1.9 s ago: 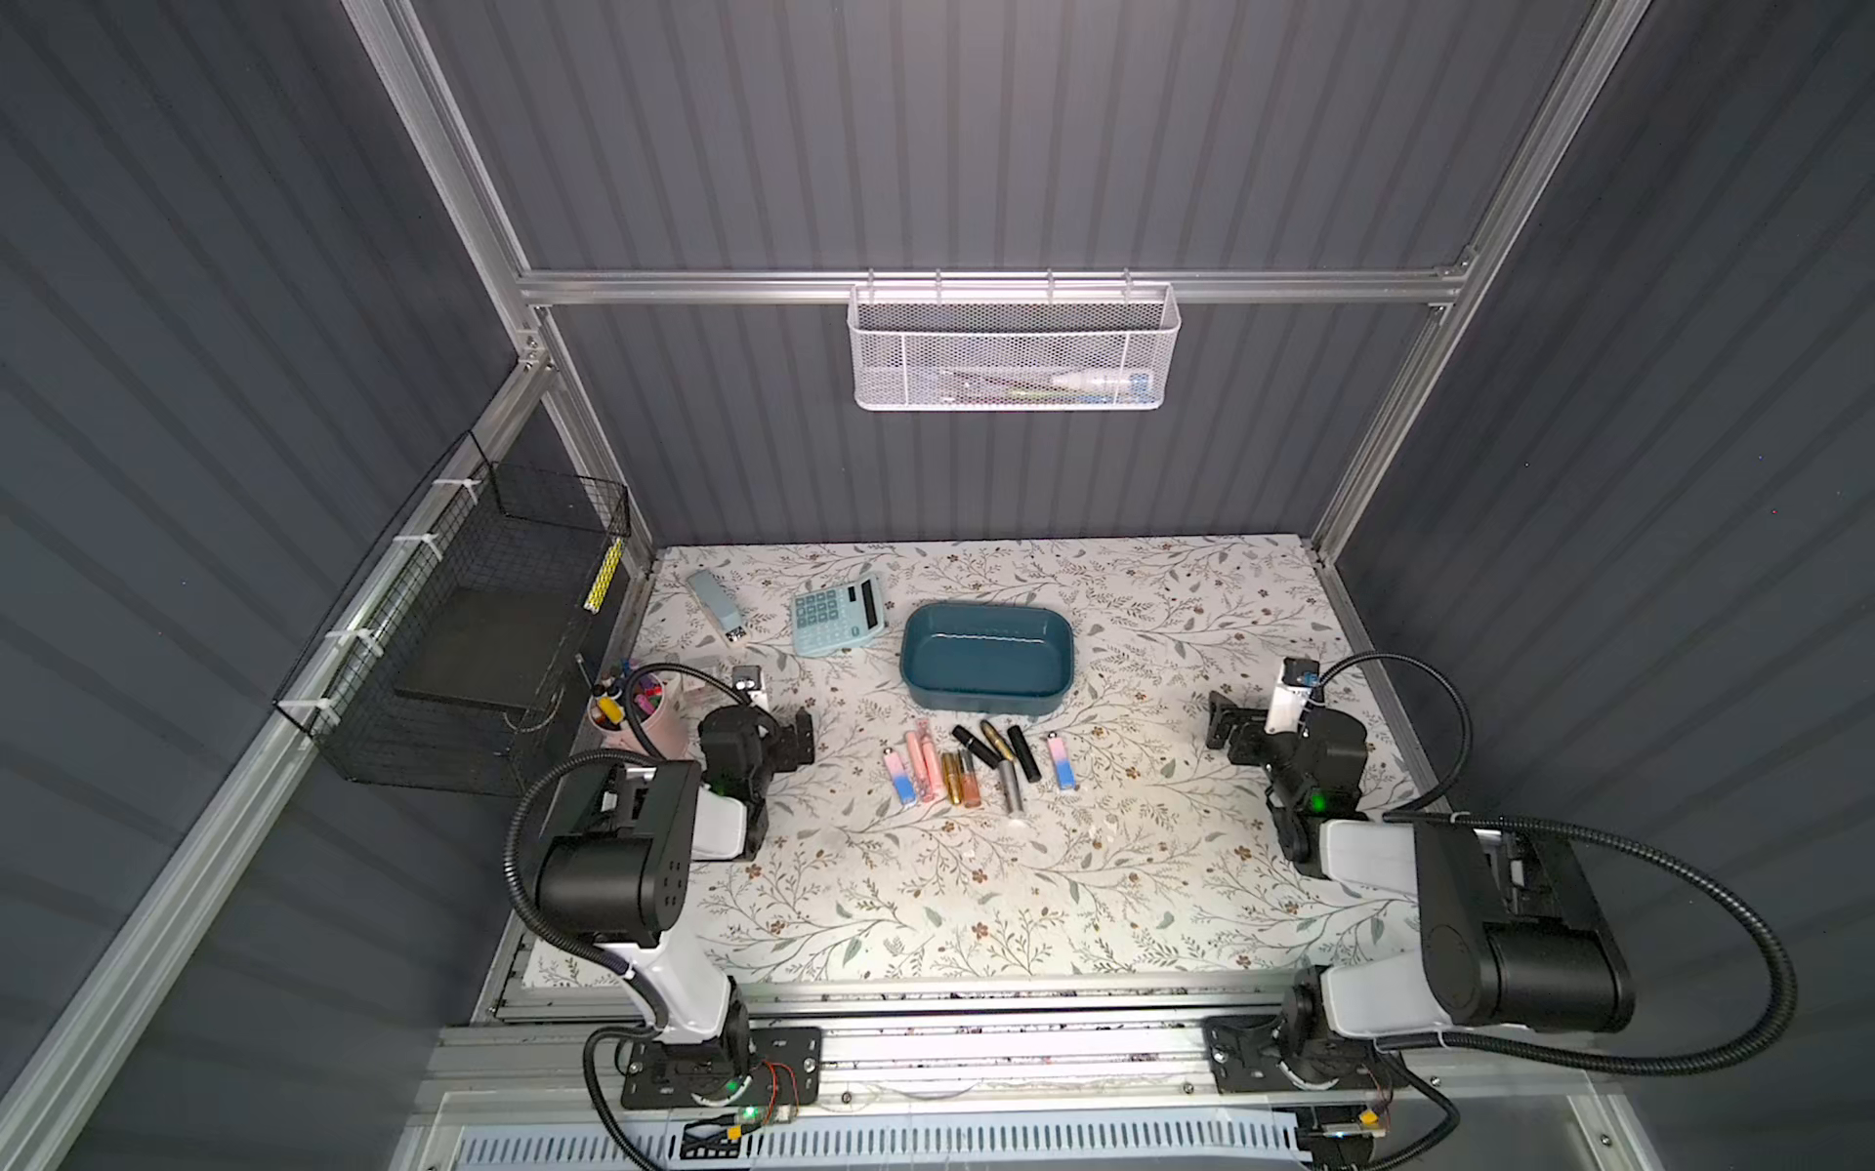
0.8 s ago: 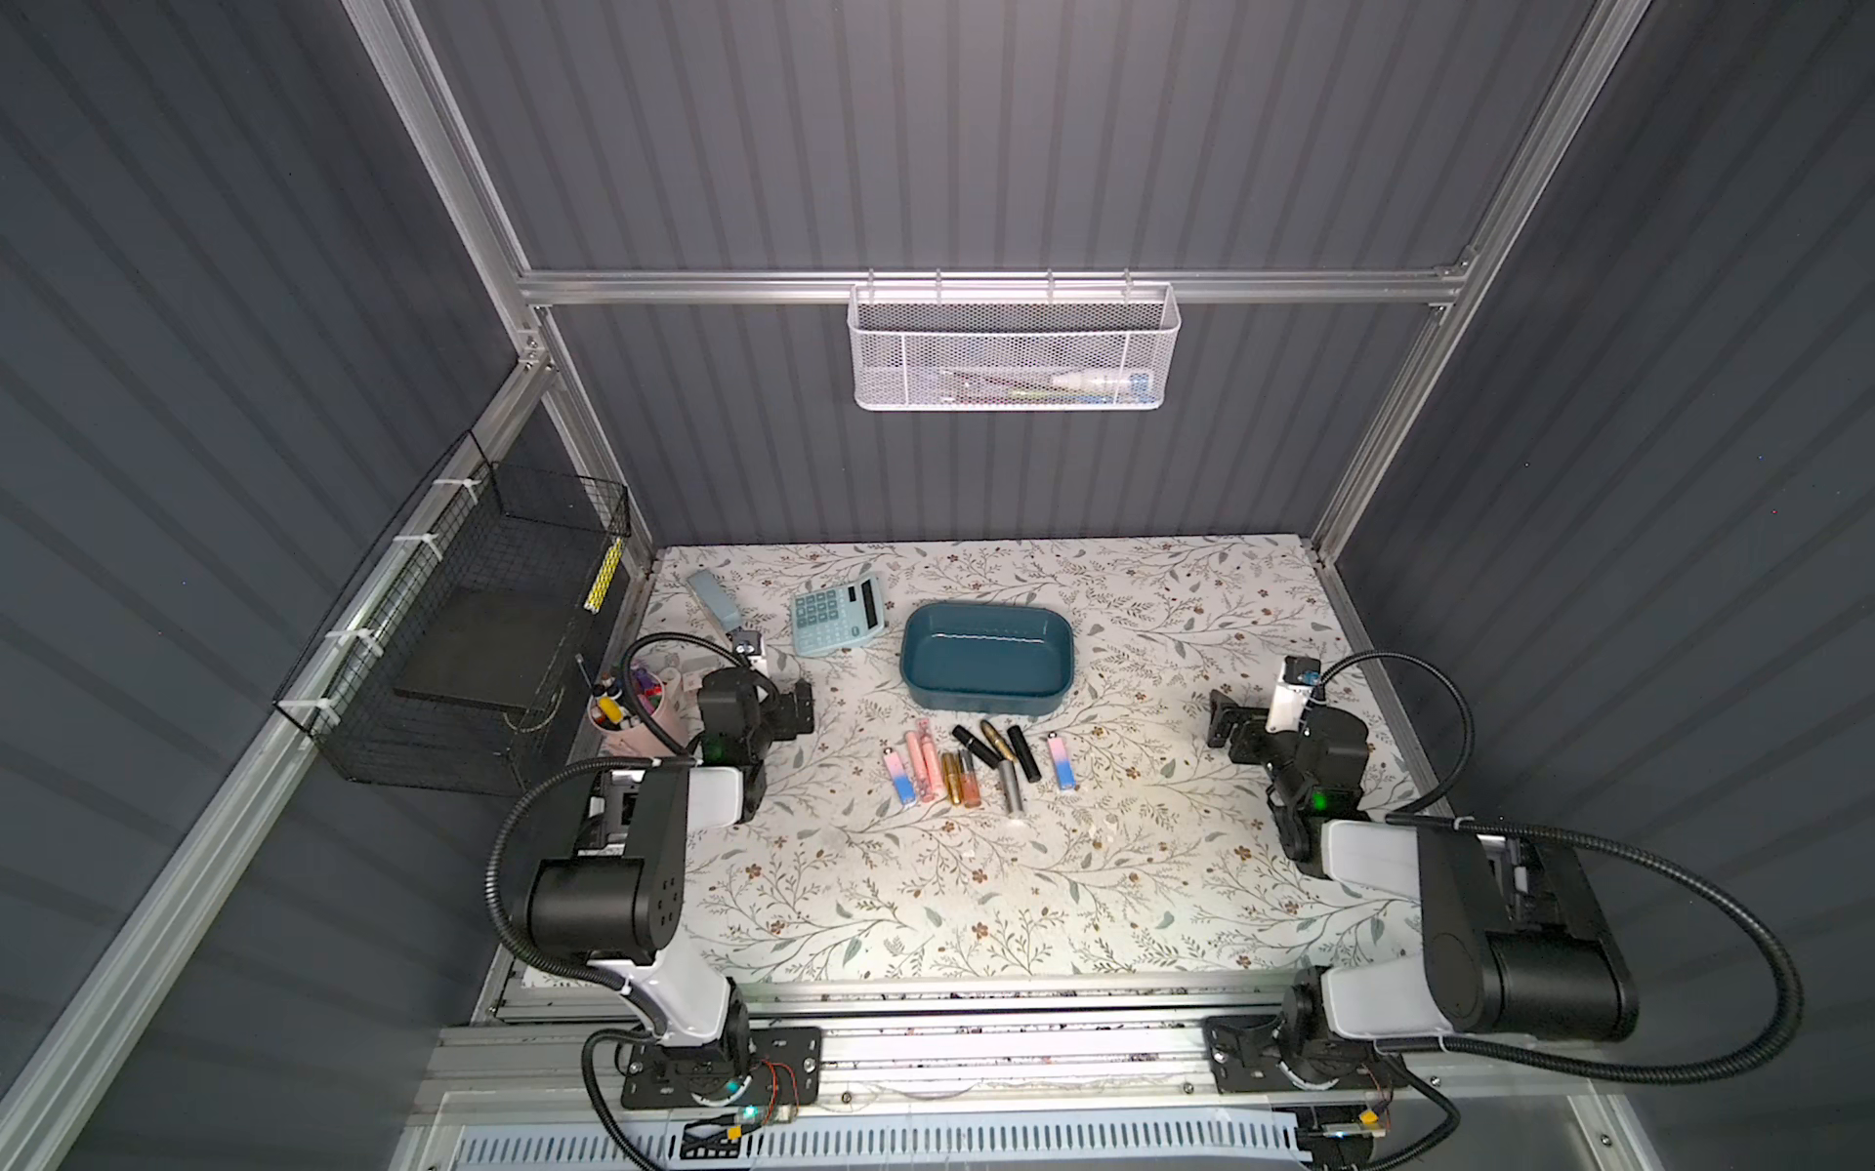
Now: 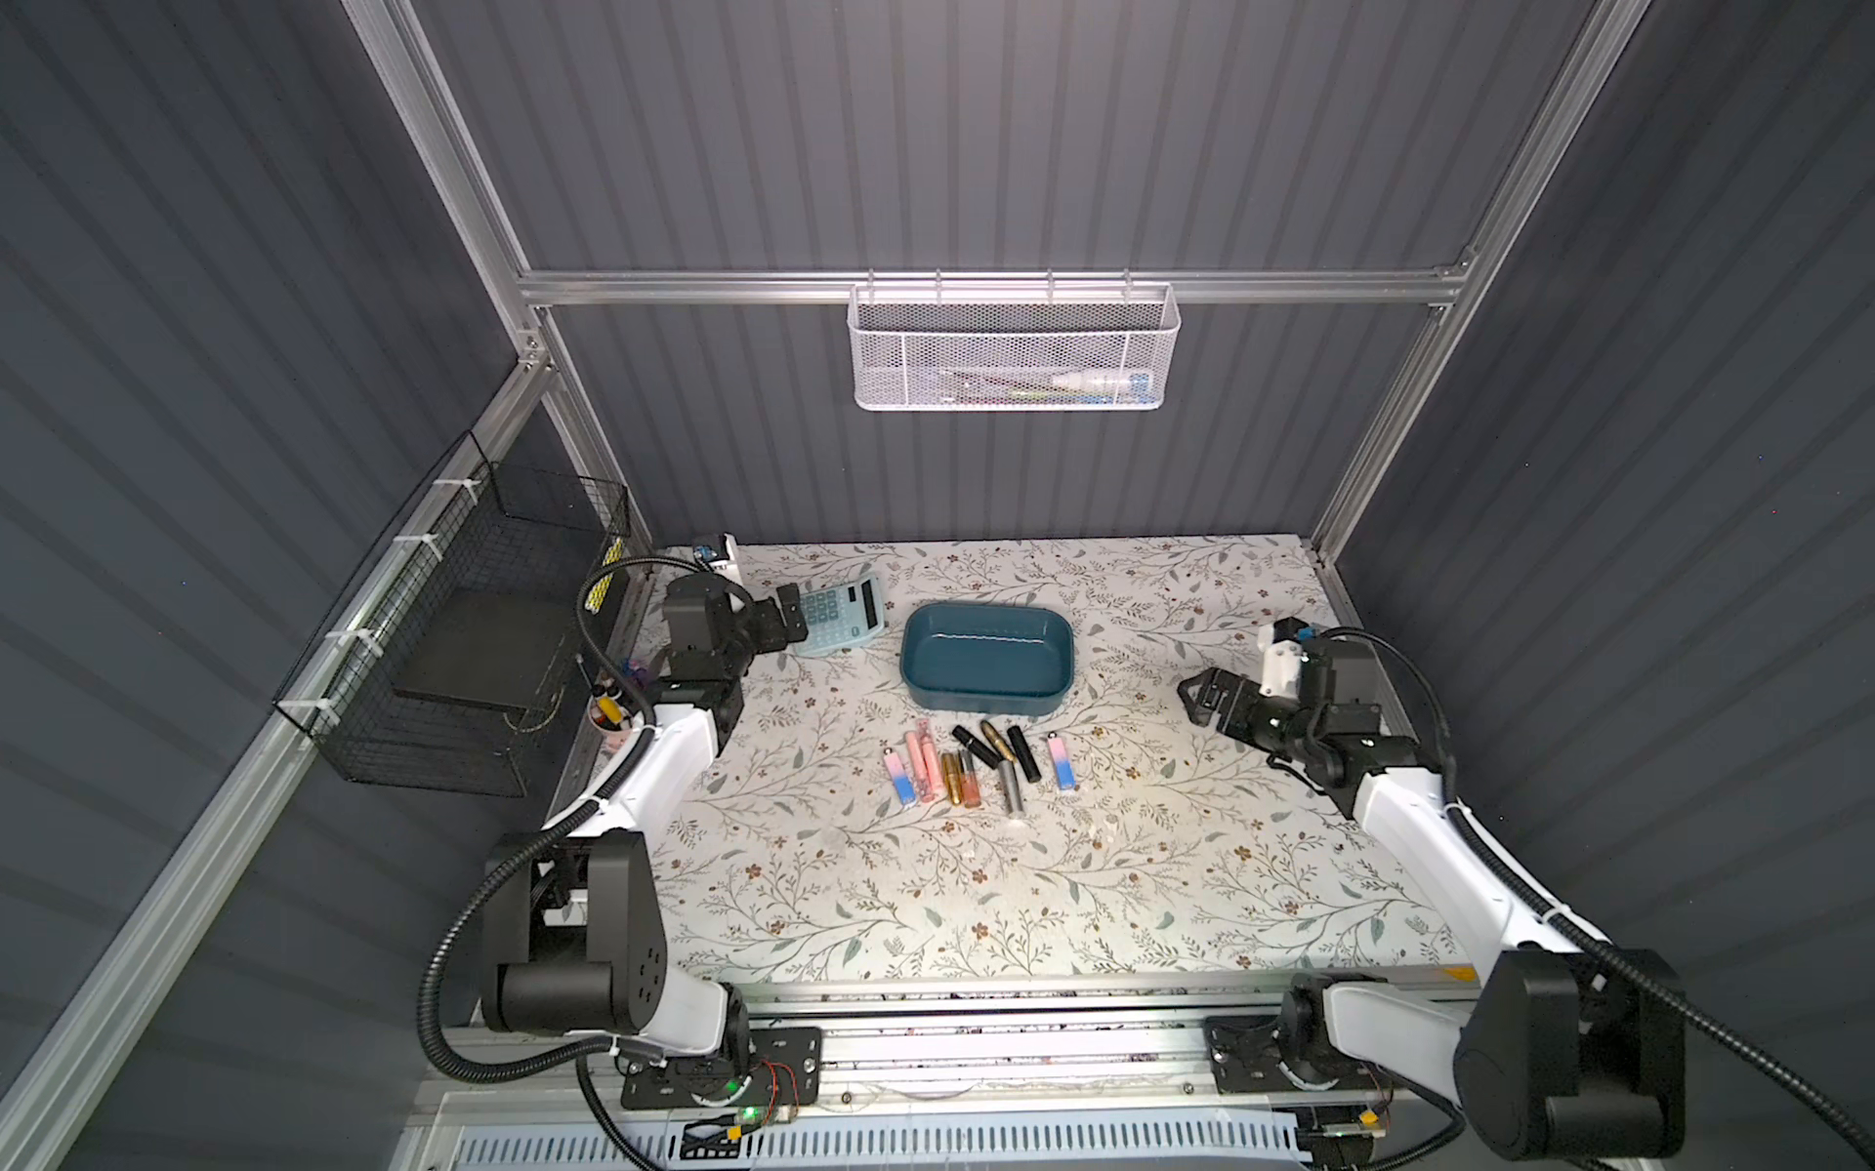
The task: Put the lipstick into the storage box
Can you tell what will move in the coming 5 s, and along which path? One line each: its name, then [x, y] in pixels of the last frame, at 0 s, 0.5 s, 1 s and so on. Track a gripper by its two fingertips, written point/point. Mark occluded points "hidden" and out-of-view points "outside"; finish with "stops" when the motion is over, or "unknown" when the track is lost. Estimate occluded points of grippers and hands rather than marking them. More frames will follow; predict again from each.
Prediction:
left gripper: [797, 585]/[806, 638] [818, 619]/[824, 670] [840, 638]/[844, 687] stops
right gripper: [1183, 679]/[1189, 723] [1119, 698]/[1118, 746] [1077, 711]/[1076, 759] [1061, 721]/[1063, 766] [1053, 730]/[1060, 773] [1045, 736]/[1058, 778] [1039, 712]/[1052, 751] [1046, 714]/[1056, 754] [1049, 727]/[1060, 768] [1045, 732]/[1058, 773] [1045, 741]/[1060, 771]

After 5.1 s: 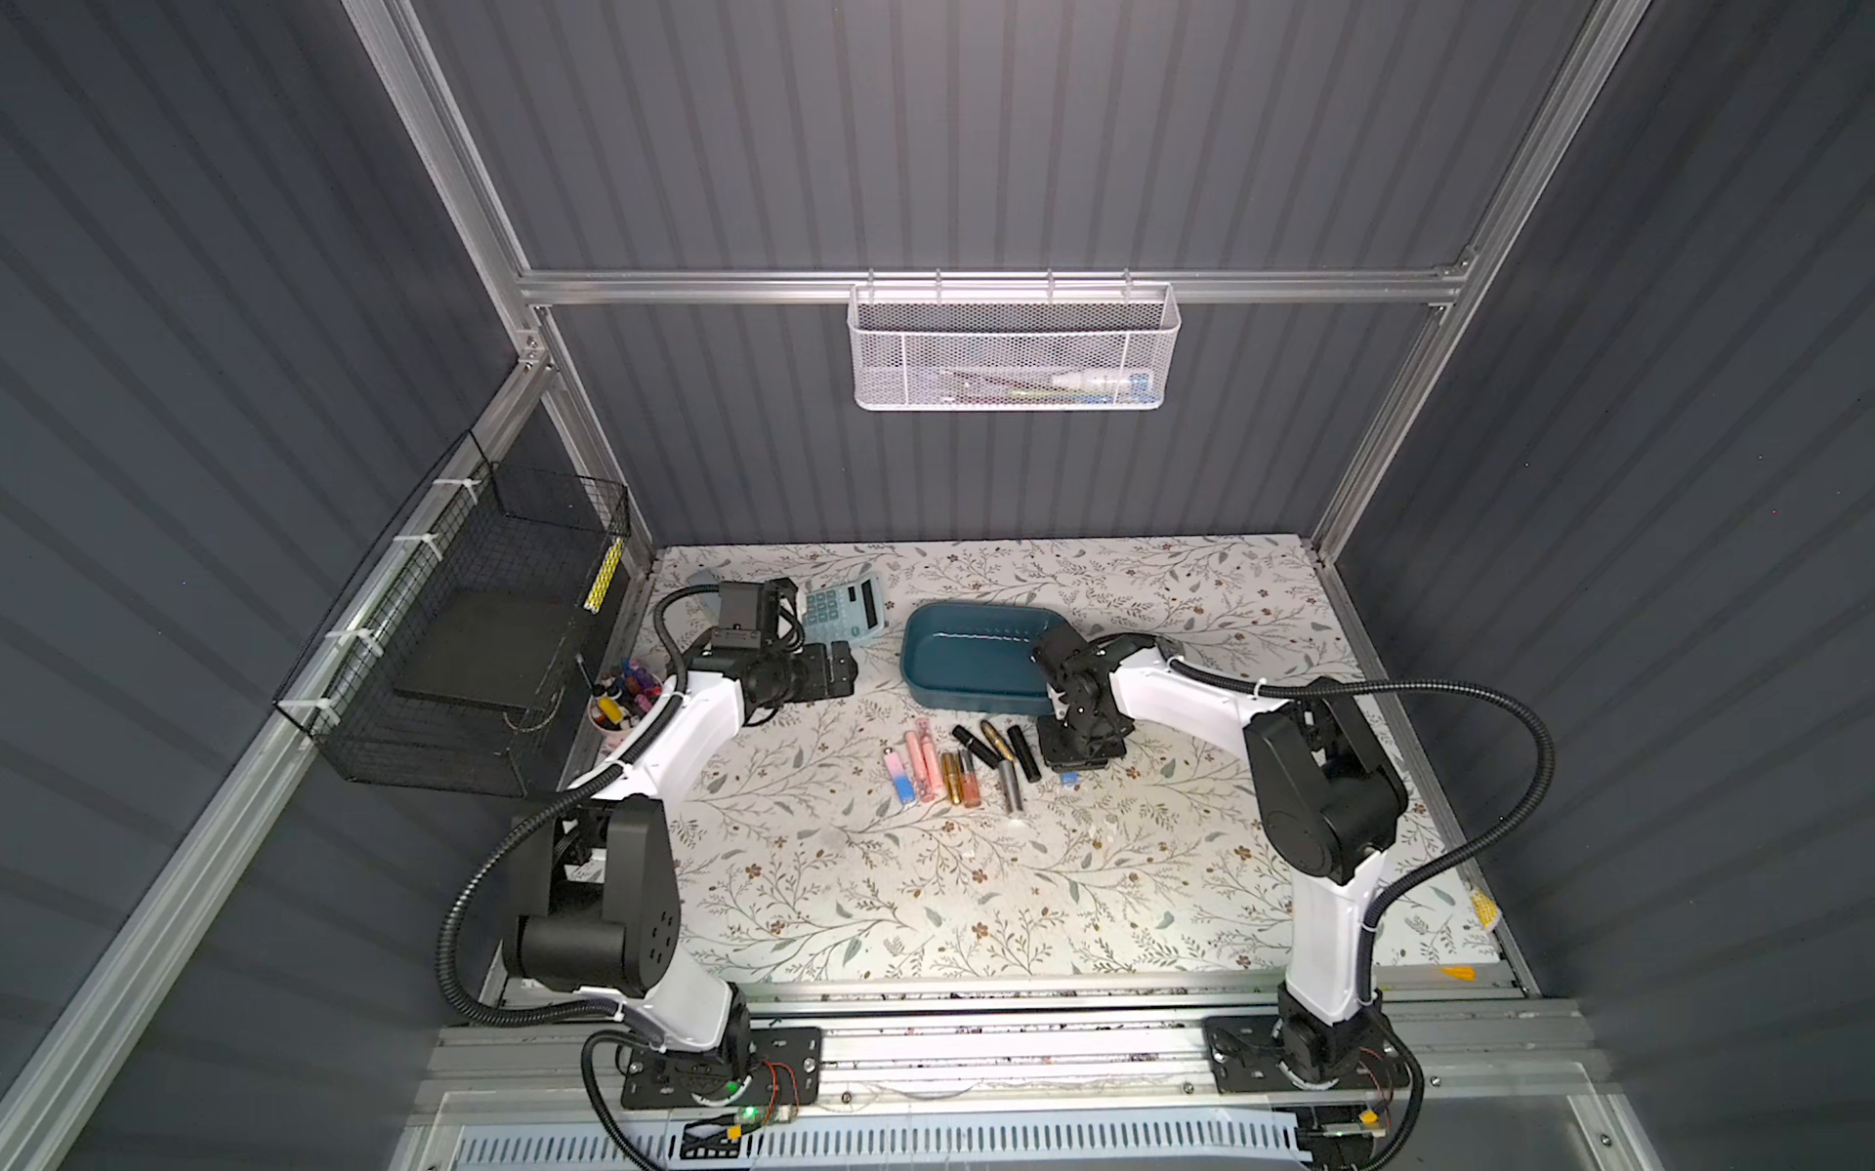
pink and blue lipstick: [1063, 758] [1075, 767] [1063, 665] [1047, 646] [1036, 647] [1030, 662] [1028, 667] [1028, 670] hidden hidden hidden
left gripper: [853, 644]/[853, 694] [853, 644]/[853, 694] [858, 647]/[858, 697] [888, 649]/[888, 701] [900, 650]/[900, 703] [902, 650]/[902, 703] [897, 639]/[899, 692] [891, 626]/[894, 679] [901, 617]/[903, 670] stops
right gripper: [1046, 744]/[1060, 770] [1058, 758]/[1075, 776] [1052, 662]/[1069, 673] [1035, 641]/[1053, 650] [1027, 626]/[1044, 641] [1026, 614]/[1041, 641] [1029, 664]/[1043, 696] [1034, 729]/[1046, 764] [1024, 728]/[1037, 763] [1013, 726]/[1027, 761] [1005, 723]/[1019, 758]

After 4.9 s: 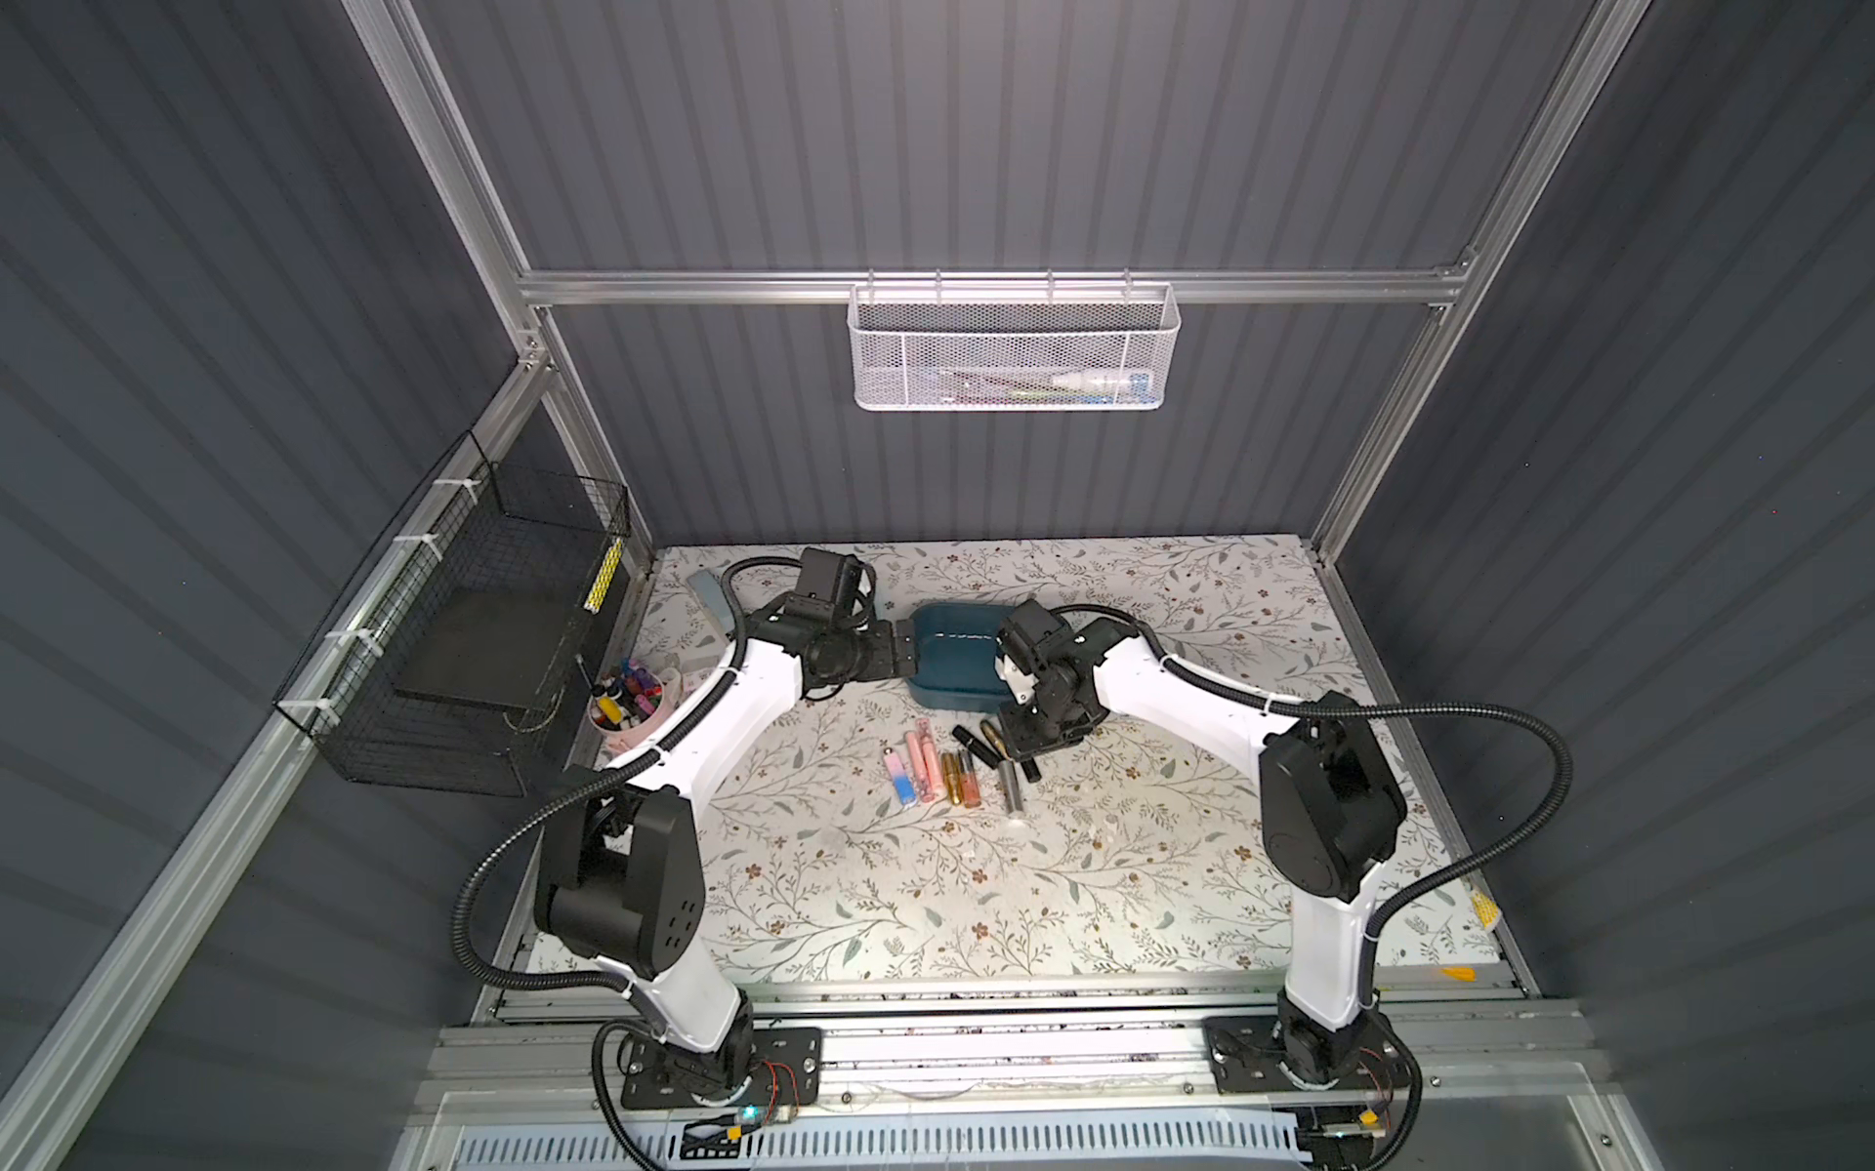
right gripper: [1005, 723]/[1019, 758] [1005, 723]/[1019, 758] [1013, 731]/[1027, 766] [1016, 747]/[1036, 785] [1014, 747]/[1035, 780] [1021, 744]/[1037, 764] [1022, 746]/[1037, 763] [1022, 748]/[1038, 765] [1023, 750]/[1040, 767] [1031, 756]/[1047, 771] [1038, 768]/[1055, 783]

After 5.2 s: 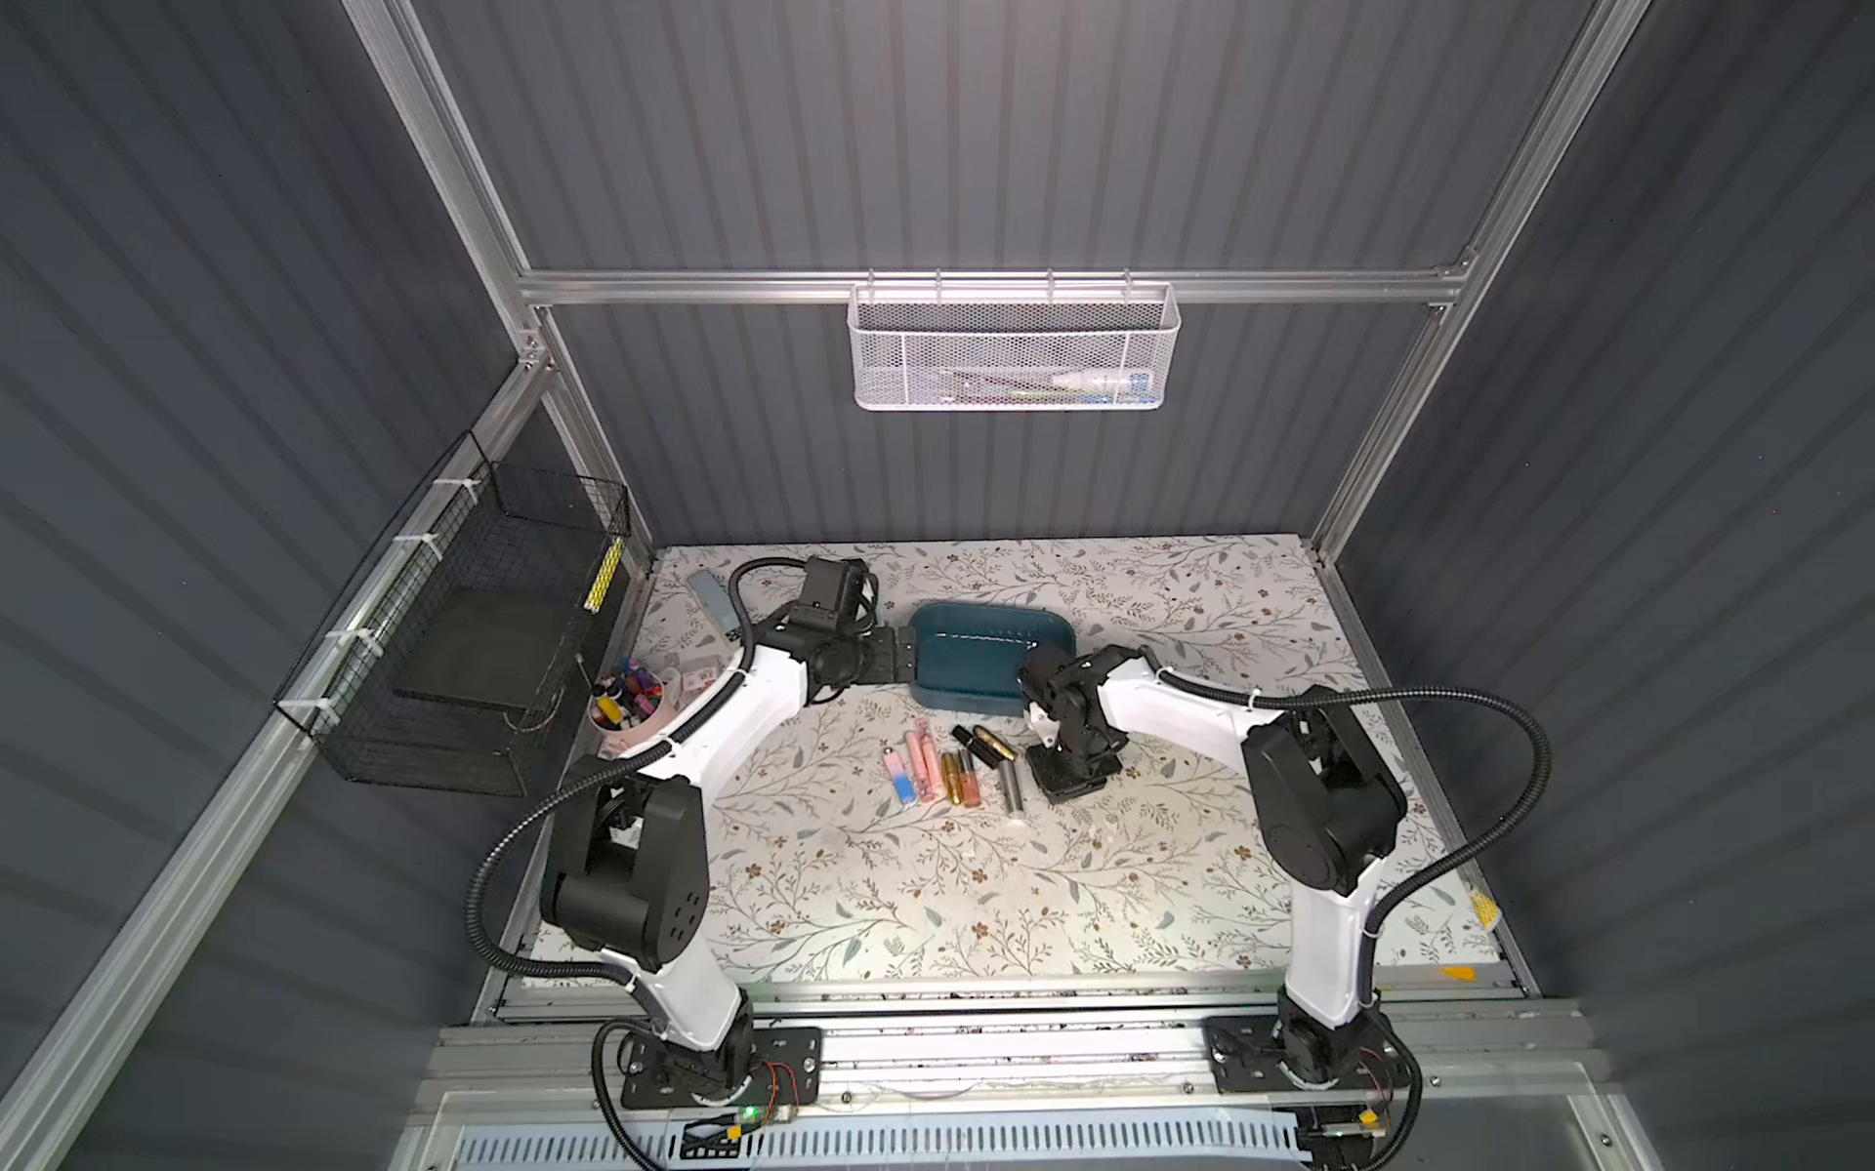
black lipstick: [1049, 767] [1051, 758] [1045, 712] [1033, 656] [1028, 647] [1021, 672] [1017, 691] hidden hidden hidden hidden
left gripper: [911, 629]/[911, 682] [913, 631]/[913, 684] [918, 634]/[918, 686] [922, 627]/[922, 679] [929, 618]/[929, 667] [932, 621]/[932, 670] [936, 625]/[935, 672] [936, 636]/[934, 682] [921, 657]/[920, 703] stops
right gripper: [1040, 773]/[1058, 787] [1039, 761]/[1057, 774] [1033, 714]/[1051, 725] [1022, 653]/[1039, 664] [1019, 644]/[1034, 653] [1017, 639]/[1034, 660] [1025, 637]/[1039, 670] [1030, 674]/[1043, 710] [1000, 746]/[1020, 781] [995, 767]/[1022, 788] [1004, 785]/[1025, 787]

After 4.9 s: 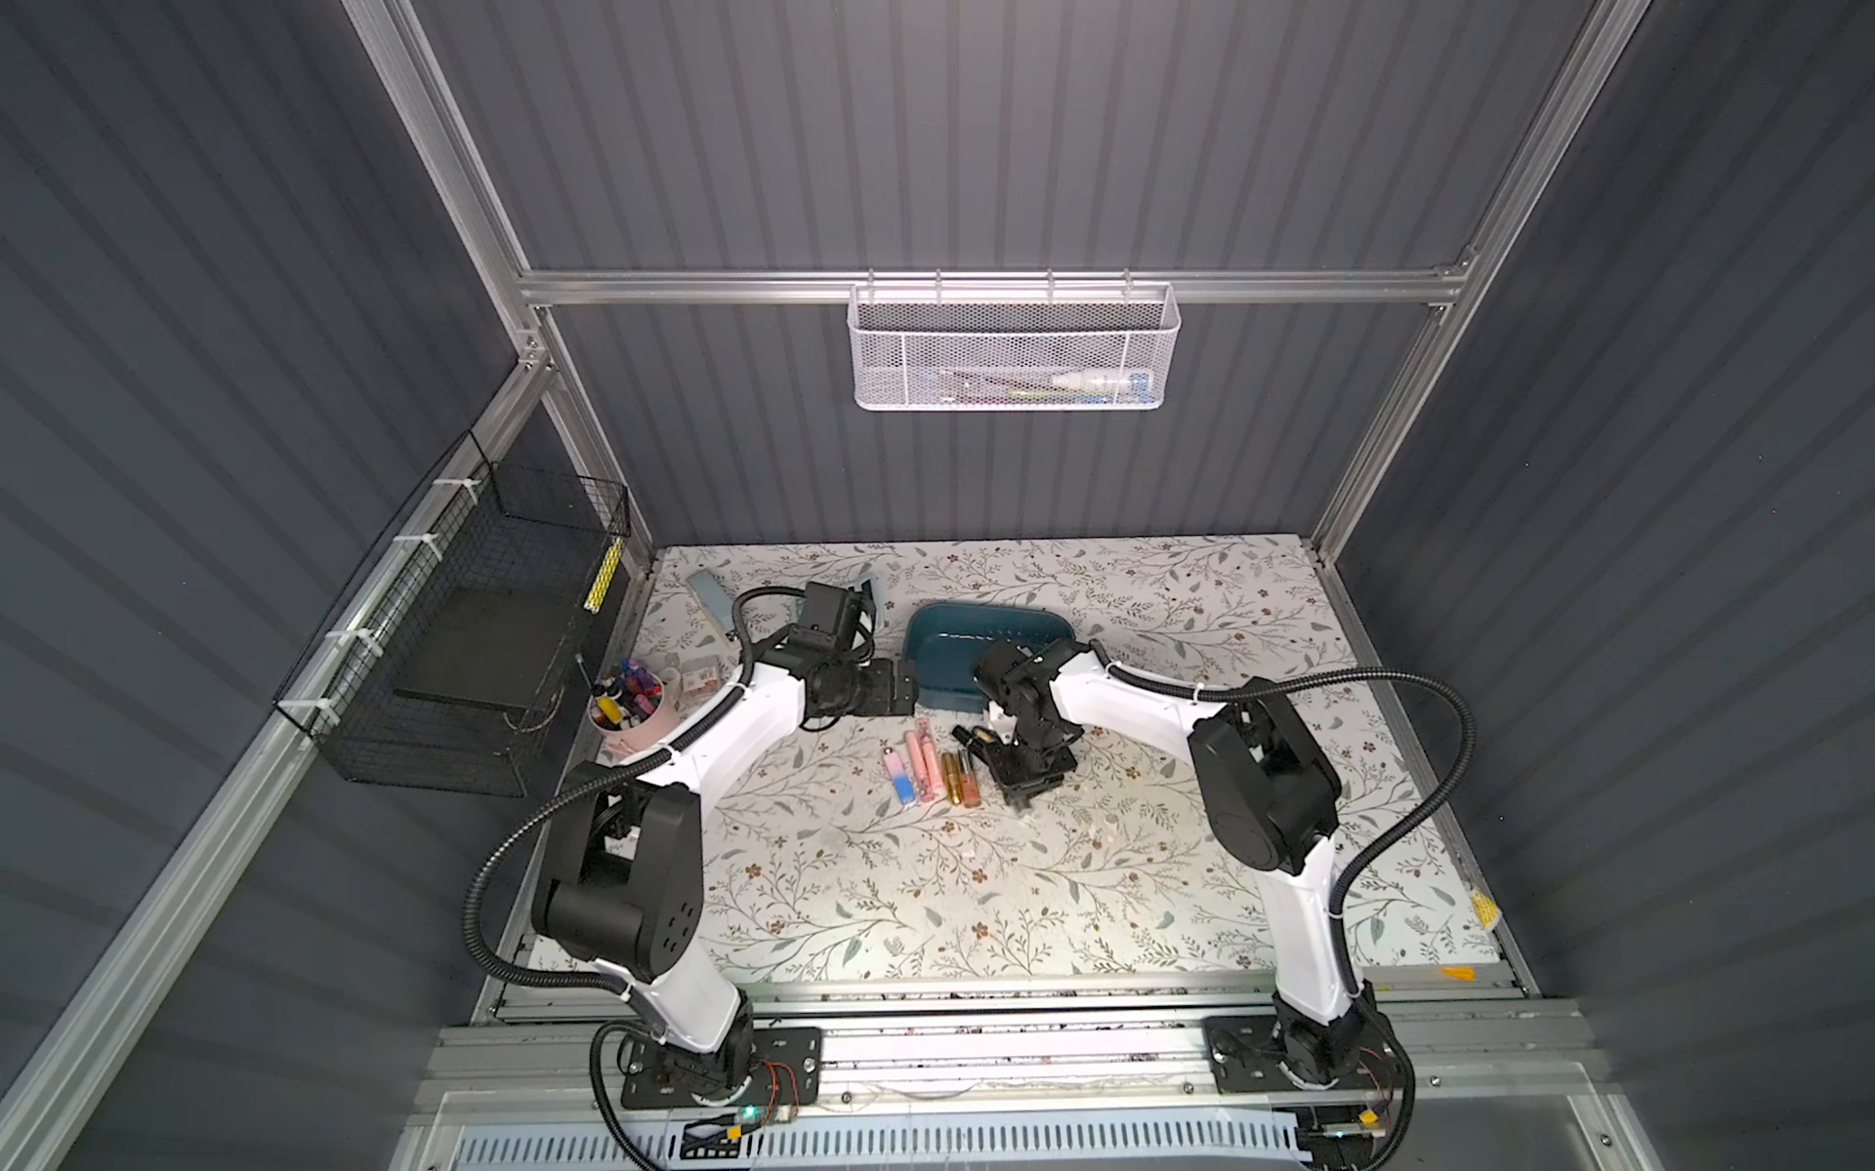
silver lipstick: [1014, 787] [1022, 777] [1022, 664] [1028, 650] [1016, 658] [981, 675] hidden hidden hidden hidden hidden
left gripper: [914, 670]/[911, 717] [914, 670]/[911, 714] [919, 651]/[917, 701] [928, 636]/[925, 686] [933, 625]/[930, 674] [937, 621]/[934, 668] [951, 672]/[948, 708] [949, 709]/[944, 739] [979, 722]/[954, 743] [971, 748]/[928, 760] [951, 758]/[898, 764]
right gripper: [1002, 787]/[1022, 790] [1010, 777]/[1031, 779] [1011, 661]/[1031, 664] [1019, 647]/[1037, 650] [1019, 646]/[1036, 656] [1017, 633]/[1032, 664] [1063, 600]/[1072, 637] [1083, 644]/[1092, 684] [1100, 661]/[1109, 704] stops

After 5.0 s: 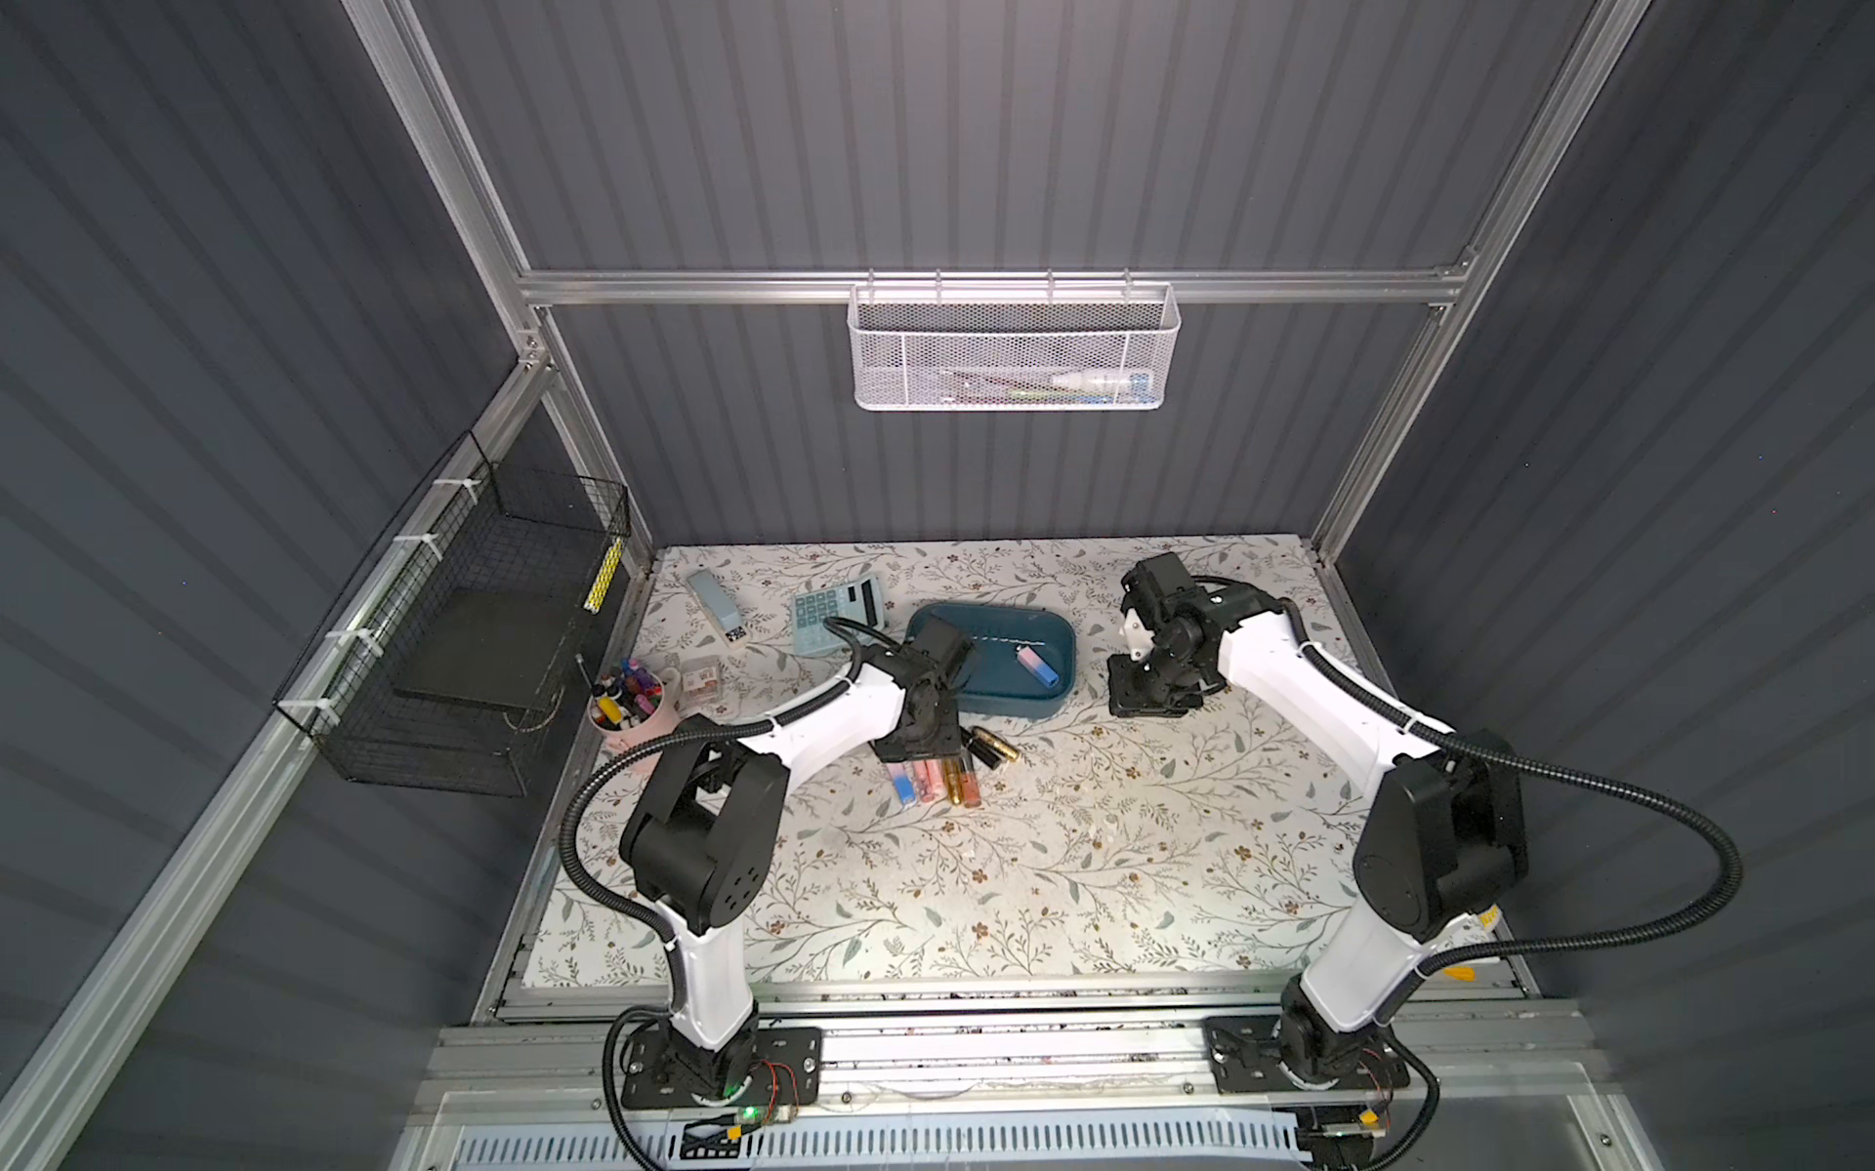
pink lipstick: [917, 761] [917, 761] [917, 767] [912, 767] [919, 737] [952, 667] [941, 656] [958, 665] stops
left gripper: [949, 758]/[896, 764] [937, 764]/[888, 773] [929, 770]/[888, 776] [921, 766]/[901, 769] [928, 734]/[908, 737] [964, 662]/[943, 665] [952, 650]/[932, 656] [973, 650]/[926, 662] [941, 655]/[894, 674] [944, 712]/[890, 728] [946, 742]/[893, 755]
right gripper: [1107, 673]/[1116, 717] [1110, 679]/[1119, 723] [1110, 682]/[1119, 726] [1110, 682]/[1119, 726] [1110, 682]/[1119, 726] [1119, 662]/[1128, 705] [1125, 644]/[1134, 688] [1140, 635]/[1145, 679] [1135, 650]/[1133, 696] stops

